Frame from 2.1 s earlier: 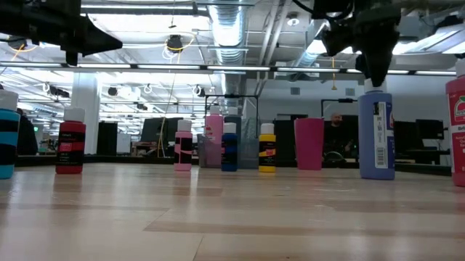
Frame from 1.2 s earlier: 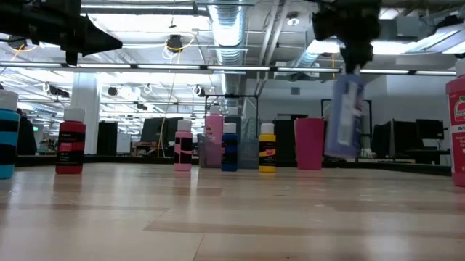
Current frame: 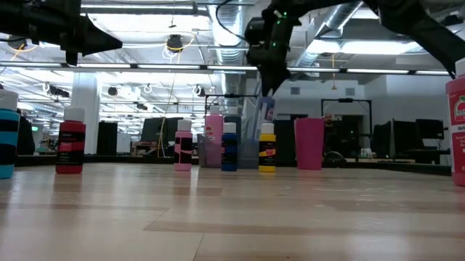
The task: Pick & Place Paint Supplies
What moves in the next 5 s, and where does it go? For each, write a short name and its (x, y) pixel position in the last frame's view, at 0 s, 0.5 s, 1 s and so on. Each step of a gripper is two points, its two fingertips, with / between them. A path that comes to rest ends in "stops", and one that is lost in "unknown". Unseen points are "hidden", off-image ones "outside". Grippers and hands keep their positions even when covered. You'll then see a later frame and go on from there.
large purple paint bottle: (262, 117) (255, 136) (250, 138) stops
large red paint bottle: (464, 125) (464, 125) (464, 125) (464, 125) (464, 125) (464, 125) (464, 125) (464, 125) (464, 125) (464, 125) (438, 119)
robot's right gripper: (264, 95)/(267, 97) (256, 114)/(259, 115) (247, 112)/(251, 113) (237, 108)/(243, 110) (250, 81)/(257, 85) (306, 26)/(315, 36) (424, 34)/(444, 46) (455, 48)/outside outside outside outside

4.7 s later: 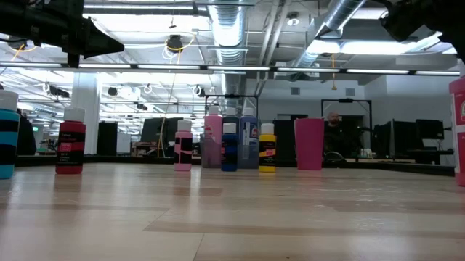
large red paint bottle: (464, 125) (420, 115) (361, 102) (285, 91) (267, 112) (264, 125) (259, 133) (259, 137) stops
robot's right gripper: outside outside (366, 62)/(373, 67) (293, 60)/(299, 64) (271, 86)/(276, 88) (266, 103)/(271, 104) (258, 102)/(265, 103) (259, 91)/(266, 93) (276, 86)/(276, 87) (370, 50)/(373, 53) outside

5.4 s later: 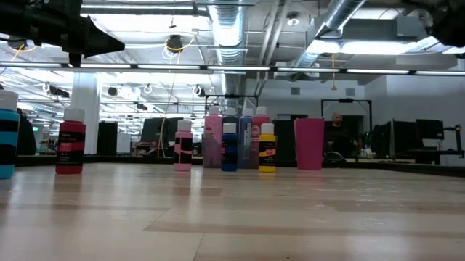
small orange paint bottle: hidden hidden hidden hidden (288, 106) (252, 124) (216, 143) (212, 141) (208, 137) (208, 142) (208, 143)
robot's right gripper: outside outside outside (380, 80)/(390, 84) (275, 80)/(282, 83) (228, 100)/(234, 102) (221, 125)/(228, 127) (216, 124)/(223, 127) (202, 117)/(210, 120) (203, 123)/(211, 126) (200, 125)/(211, 129)

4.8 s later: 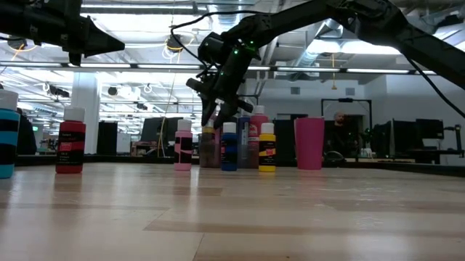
robot's right gripper: (201, 126)/(211, 129) (205, 127)/(209, 128) (208, 128)/(208, 128) (221, 133)/(221, 133) (220, 146)/(220, 146) (223, 121)/(223, 121) (263, 90)/(267, 90) (376, 40)/(387, 49) outside outside outside

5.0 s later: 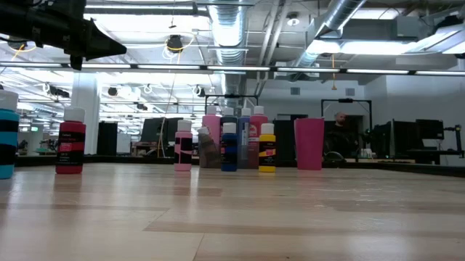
small green paint bottle: hidden hidden hidden (306, 117) (282, 136) (258, 155) (248, 163) stops
small yellow paint bottle: (267, 148) (267, 148) (267, 148) (268, 148) (268, 148) (269, 148) (270, 148) (271, 148) (270, 148) (251, 117) (235, 107)
robot's right gripper: outside outside outside (277, 78)/(286, 84) (257, 78)/(259, 79) (277, 85)/(281, 88) (263, 121)/(277, 125) (267, 126)/(277, 130) (267, 135)/(273, 136) (250, 104)/(257, 107) (234, 96)/(241, 98)

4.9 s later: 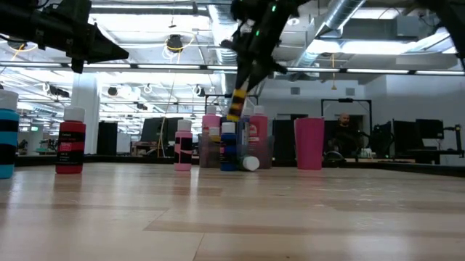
small yellow paint bottle: (238, 102) (223, 127) (221, 134) (219, 140) (216, 146) stops
robot's right gripper: (237, 88)/(244, 90) (222, 113)/(228, 115) (221, 119)/(228, 121) (216, 134)/(224, 135) (210, 132)/(220, 135) (204, 124)/(217, 128) (232, 89)/(243, 93) (262, 102)/(280, 104) (249, 132)/(267, 137) (246, 153)/(264, 155) (240, 162)/(258, 163)

